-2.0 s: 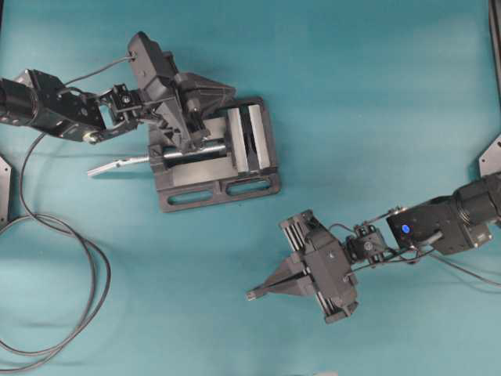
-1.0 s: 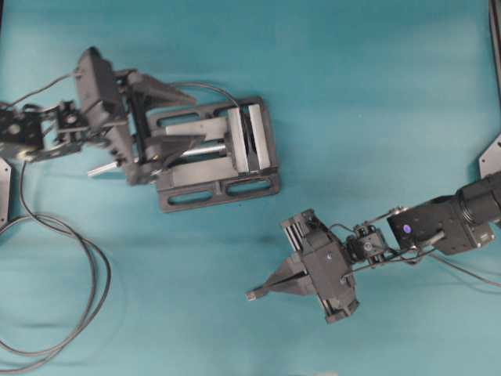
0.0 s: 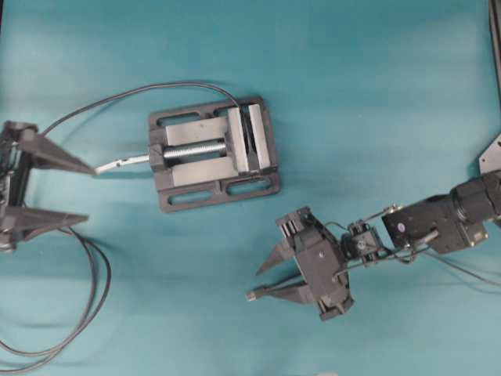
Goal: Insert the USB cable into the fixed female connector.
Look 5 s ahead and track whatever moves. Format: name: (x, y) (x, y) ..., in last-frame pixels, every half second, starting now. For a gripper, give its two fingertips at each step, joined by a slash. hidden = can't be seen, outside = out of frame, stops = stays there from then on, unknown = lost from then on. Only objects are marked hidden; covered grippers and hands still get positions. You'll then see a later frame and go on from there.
black USB cable plug: (257, 293) (257, 293) (255, 292) (254, 292) (254, 294) (254, 295) (256, 299) (255, 283) (250, 257) (254, 235) (259, 214)
robot's left gripper: (95, 167)/(84, 224) (73, 175)/(60, 230) stops
robot's right gripper: (267, 300)/(255, 271) (268, 299)/(256, 272) (268, 298)/(257, 271) (272, 308)/(260, 280) (274, 314)/(262, 287) (267, 314)/(255, 287) (267, 305)/(262, 292) (260, 282)/(256, 269) (254, 264)/(253, 250) (263, 218)/(270, 206) (266, 200)/(278, 193)

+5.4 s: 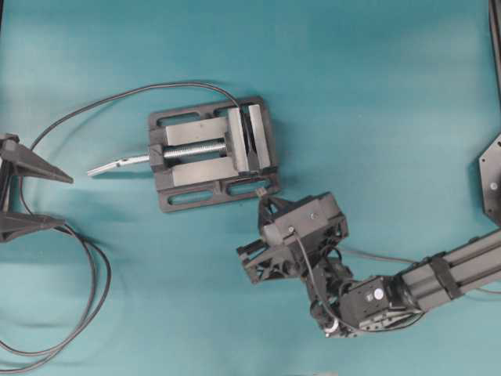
black USB cable plug: (264, 197) (261, 191) (258, 186) (257, 182) (257, 179) (256, 177) (255, 171) (254, 167) stops
robot's right gripper: (262, 200)/(274, 194) (261, 195)/(274, 190) (256, 189)/(270, 185) (255, 182)/(269, 179) (257, 181)/(271, 178) (254, 177)/(268, 174) (245, 174)/(259, 172) (243, 165)/(257, 163) stops

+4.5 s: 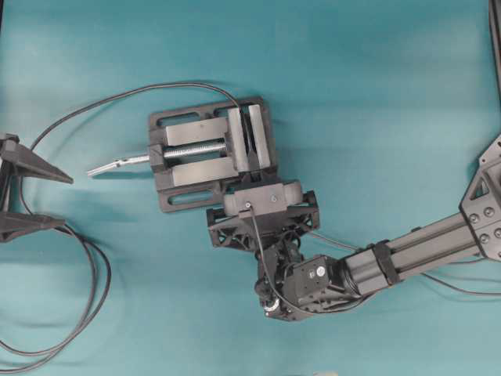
robot's right gripper: (241, 167)/(254, 164) (240, 166)/(254, 164) (234, 167)/(264, 162) (231, 202)/(266, 192) (253, 208)/(286, 194) (276, 224)/(299, 197) (309, 227)/(316, 201) (372, 201)/(373, 178) (415, 181)/(414, 163) (416, 159)/(418, 141) (415, 171)/(415, 153)

